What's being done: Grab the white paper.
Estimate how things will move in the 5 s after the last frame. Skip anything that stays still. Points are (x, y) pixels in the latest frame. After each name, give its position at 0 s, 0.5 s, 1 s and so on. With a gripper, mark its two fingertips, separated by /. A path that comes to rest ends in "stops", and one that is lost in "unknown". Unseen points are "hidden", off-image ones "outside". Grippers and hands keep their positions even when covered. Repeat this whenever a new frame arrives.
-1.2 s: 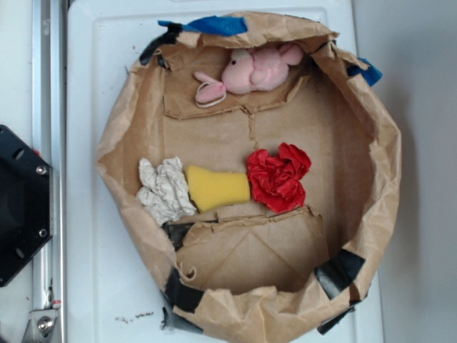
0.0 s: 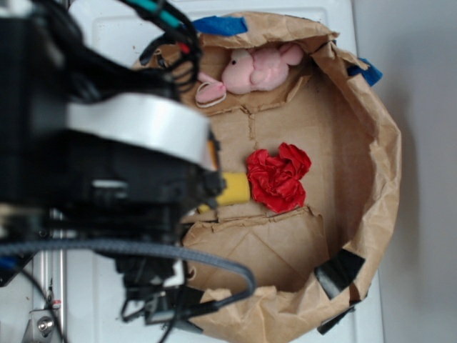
crumpled white paper: hidden hidden (165, 190) (165, 190) (165, 190) (164, 189) (159, 185) (153, 180) (150, 178) stops
robot's right gripper: (154, 147)/(168, 245) (193, 139)/(189, 220) (195, 139)/(190, 220) (225, 134)/(246, 204) (207, 148)/(221, 215) (193, 158)/(200, 222) (181, 153)/(184, 216) (166, 149)/(166, 211) (164, 147)/(162, 209) (164, 152)/(163, 201) (166, 152)/(162, 196)

